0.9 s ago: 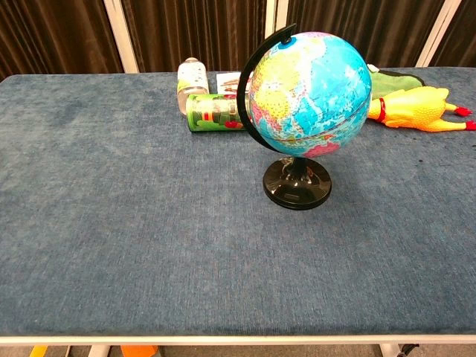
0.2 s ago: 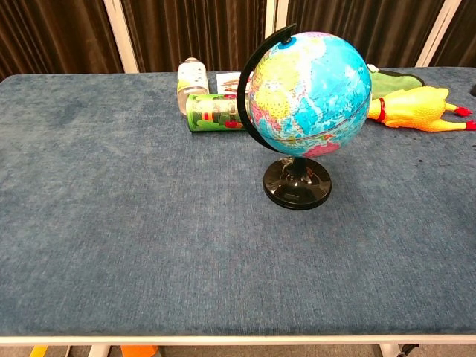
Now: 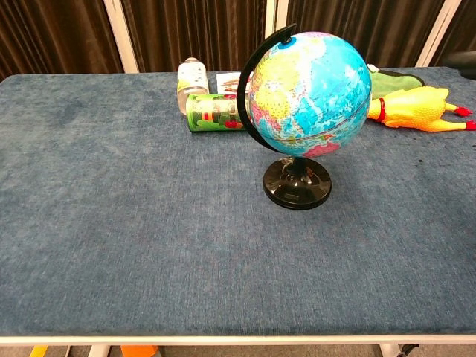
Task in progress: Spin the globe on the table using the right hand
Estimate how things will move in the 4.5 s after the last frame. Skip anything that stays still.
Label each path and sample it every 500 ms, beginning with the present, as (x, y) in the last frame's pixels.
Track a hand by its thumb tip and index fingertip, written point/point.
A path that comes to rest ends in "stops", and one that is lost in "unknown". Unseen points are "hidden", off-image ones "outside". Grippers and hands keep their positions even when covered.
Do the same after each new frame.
colorful globe on black stand: (304, 112) (304, 112) (297, 105) (308, 110) (305, 111) (299, 107) (306, 110) (305, 112) (300, 109) (303, 112)
right robot hand: (475, 119)/(444, 60) (460, 116)/(369, 72) (425, 89)/(349, 48) (432, 60)/(364, 33) (457, 111)/(369, 72) (437, 99)/(358, 61) (452, 58)/(379, 30) (471, 104)/(380, 67) (453, 115)/(361, 78) (442, 79)/(371, 55)

